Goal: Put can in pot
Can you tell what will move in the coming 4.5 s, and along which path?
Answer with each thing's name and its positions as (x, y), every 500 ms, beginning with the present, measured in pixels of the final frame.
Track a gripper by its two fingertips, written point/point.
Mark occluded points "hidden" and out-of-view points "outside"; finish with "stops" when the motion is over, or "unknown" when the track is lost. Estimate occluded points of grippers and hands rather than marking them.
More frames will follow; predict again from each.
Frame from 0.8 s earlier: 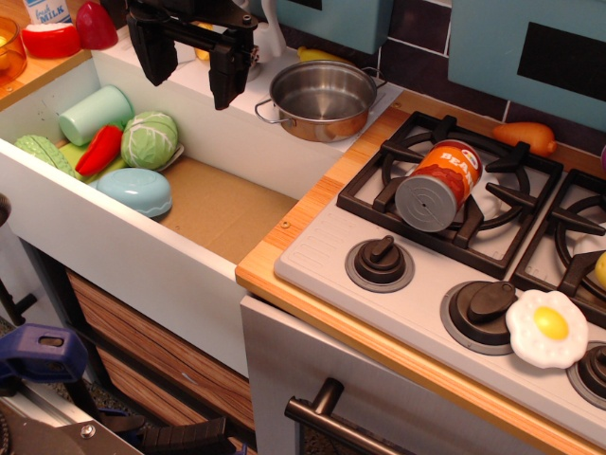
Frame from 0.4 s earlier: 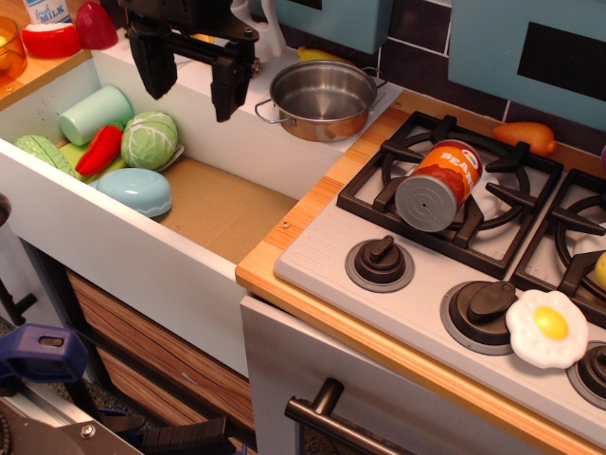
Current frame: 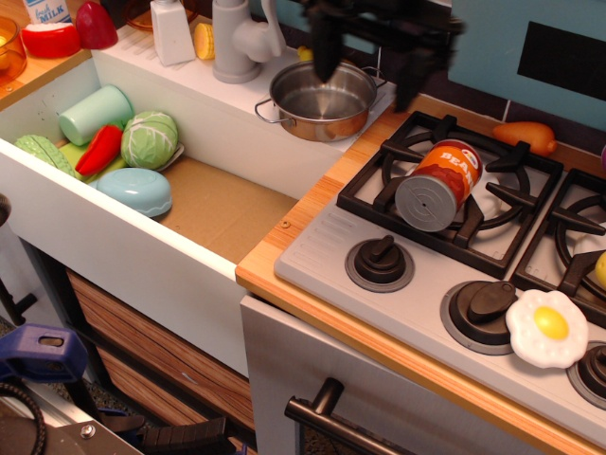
orange beans can: (439, 185) (439, 185) (439, 185) (438, 183) (437, 184) (422, 159) (399, 118) (372, 82) (331, 68) (319, 82)
black robot gripper: (323, 81)/(401, 111) (408, 89)/(491, 122) (394, 147)/(472, 180) (380, 170)/(455, 203) (396, 171)/(469, 201) (391, 148)/(460, 177) (371, 108)/(433, 138) (348, 74)/(402, 103) (316, 63)/(360, 88) (309, 49)/(349, 84)

